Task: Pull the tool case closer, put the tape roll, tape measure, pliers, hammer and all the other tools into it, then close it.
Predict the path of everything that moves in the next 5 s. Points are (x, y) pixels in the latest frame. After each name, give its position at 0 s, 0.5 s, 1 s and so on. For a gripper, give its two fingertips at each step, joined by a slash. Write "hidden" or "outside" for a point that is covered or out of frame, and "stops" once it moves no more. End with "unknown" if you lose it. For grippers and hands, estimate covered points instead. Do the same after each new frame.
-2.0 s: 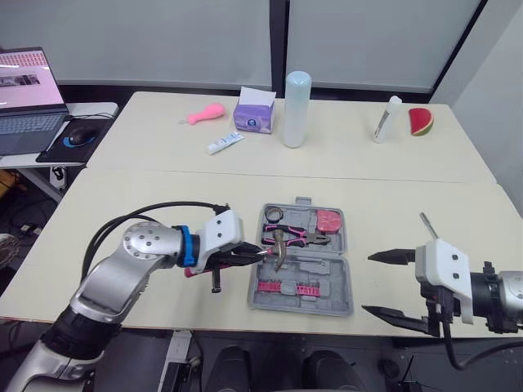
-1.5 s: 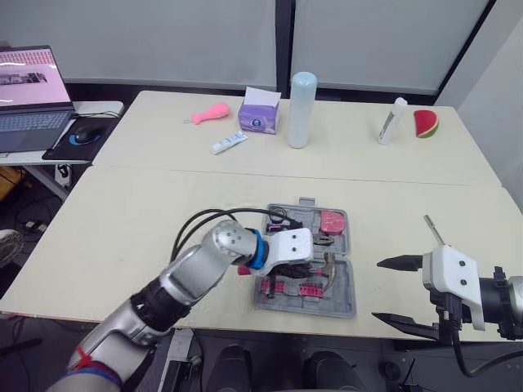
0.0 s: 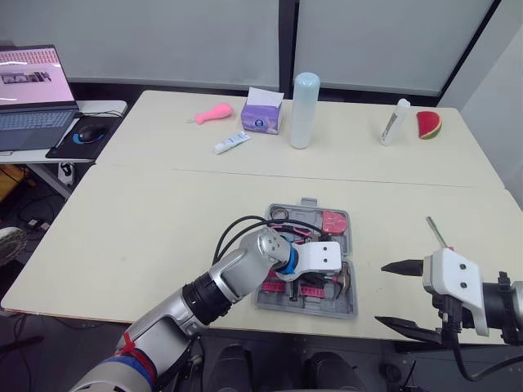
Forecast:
left gripper: (330, 275)/(330, 282) (323, 274)/(322, 284) (309, 271)/(309, 276) (299, 261)/(299, 266) (286, 246)/(285, 251) (255, 220)/(255, 223) (171, 245)/(183, 249) (157, 263)/(188, 274) (218, 237)/(236, 268) (286, 222)/(291, 267) (305, 230)/(307, 276)
right gripper: (381, 269)/(374, 318) (380, 265)/(373, 313) (379, 261)/(370, 308) (380, 258)/(371, 304) (386, 249)/(374, 294) (407, 226)/(388, 268) (510, 238)/(470, 257) (519, 273)/(486, 290) (491, 256)/(456, 269) (461, 245)/(433, 255) (446, 250)/(425, 256)

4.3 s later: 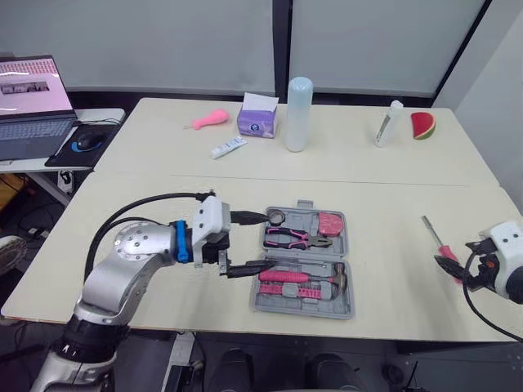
pink-handled screwdriver: (445, 252) (449, 252) (429, 258) (410, 265) (391, 271) (381, 270) (379, 269) (378, 268) (377, 266) (381, 265) (419, 271)
left gripper: (270, 218)/(278, 263) (309, 228)/(311, 274) (300, 233)/(300, 278) (291, 238)/(290, 283) (282, 243)/(279, 288) (281, 245)/(279, 292) (278, 249)/(277, 296) (283, 250)/(282, 298) (290, 251)/(289, 300) (292, 252)/(292, 301) (298, 250)/(299, 300)
right gripper: (465, 244)/(434, 256) (454, 247)/(431, 254) (434, 255)/(416, 260) (414, 263)/(400, 266) (394, 270)/(384, 273) (385, 267)/(375, 269) (406, 246)/(382, 257) (401, 246)/(372, 258) (389, 253)/(362, 262) (384, 260)/(373, 263) (413, 267)/(408, 274)

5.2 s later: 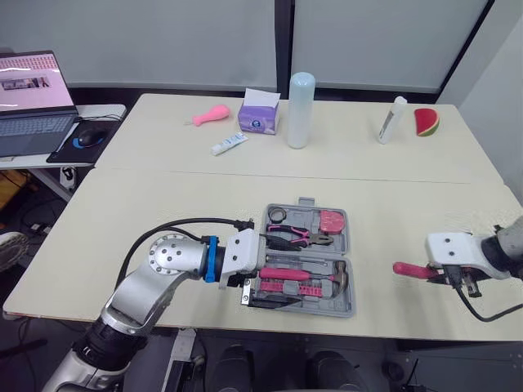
pink-handled screwdriver: (440, 275) (399, 285) (395, 265) (397, 266) (392, 264) (394, 263) (392, 264) (351, 281) (315, 296) (298, 301) (298, 301)
left gripper: (302, 249)/(302, 300) (301, 244)/(299, 301) (298, 243)/(296, 297) (297, 244)/(294, 296) (301, 238)/(298, 294) (300, 238)/(298, 294) (286, 242)/(284, 295) (244, 254)/(236, 301) (236, 269)/(225, 318) (233, 275)/(220, 324) (235, 273)/(223, 322)
right gripper: (429, 272)/(427, 280) (395, 279)/(392, 283) (390, 255)/(388, 259) (415, 241)/(391, 254) (400, 259)/(379, 258) (395, 259)/(386, 261) (391, 259)/(384, 263) (347, 274)/(343, 285) (314, 291)/(312, 300) (297, 297)/(295, 305) (290, 286)/(292, 302)

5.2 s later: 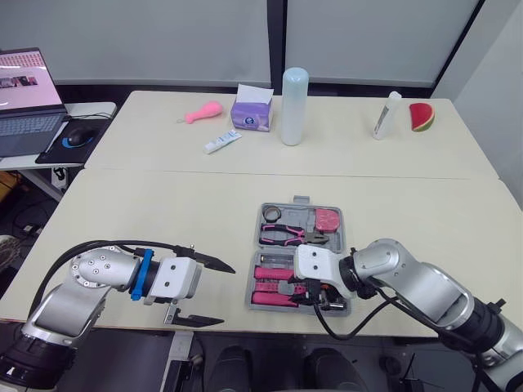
pink-handled claw hammer: (300, 276) (300, 276) (300, 276) (300, 276) (300, 276) (299, 285) (299, 293) stops
pink-handled screwdriver: (297, 301) (297, 301) (297, 301) (297, 301) (297, 301) (297, 312) (297, 320) stops
grey plastic tool case: (300, 259) (300, 259) (300, 259) (300, 259) (300, 259) (299, 268) (299, 275) stops
left gripper: (236, 272)/(225, 321) (236, 269)/(229, 316) (239, 261)/(236, 291) (243, 249)/(243, 252) (261, 246)/(259, 249) (261, 254)/(259, 258) (261, 262)/(258, 265) (260, 263)/(257, 266) (262, 279)/(260, 283) (273, 299)/(271, 303) (287, 306)/(285, 310)
right gripper: (288, 281)/(290, 301) (289, 289)/(290, 297) (315, 278)/(314, 282) (356, 256)/(355, 260) (343, 252)/(342, 255) (341, 259)/(340, 263) (339, 265)/(338, 269) (339, 265)/(339, 269) (353, 263)/(352, 267) (364, 267)/(363, 270) (363, 264)/(358, 270)

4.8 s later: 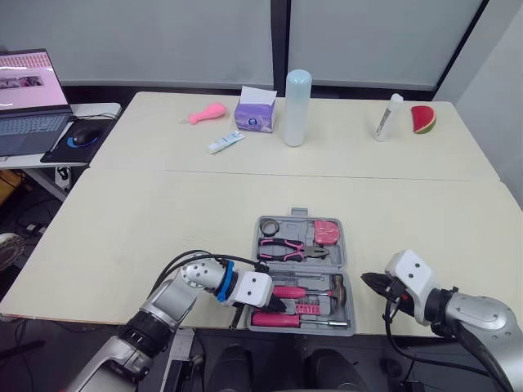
grey plastic tool case: (299, 275) (299, 275) (299, 275) (299, 275) (297, 276) (291, 272) (291, 278) (297, 289) (300, 301) (303, 300) (304, 299)
left gripper: (286, 306)/(284, 310) (288, 306)/(287, 310) (289, 307)/(288, 311) (289, 307)/(288, 311) (287, 309)/(285, 313) (284, 310)/(282, 314) (266, 307)/(264, 312) (229, 312)/(228, 316) (223, 290)/(222, 294) (246, 287)/(245, 292) (253, 283)/(252, 287)
right gripper: (362, 274)/(360, 278) (364, 249)/(355, 258) (343, 236)/(339, 242) (324, 225)/(323, 229) (314, 222)/(314, 226) (304, 221)/(305, 225) (316, 222)/(311, 249) (345, 241)/(348, 284) (386, 272)/(390, 310) (359, 297)/(359, 308) (355, 295)/(355, 307)

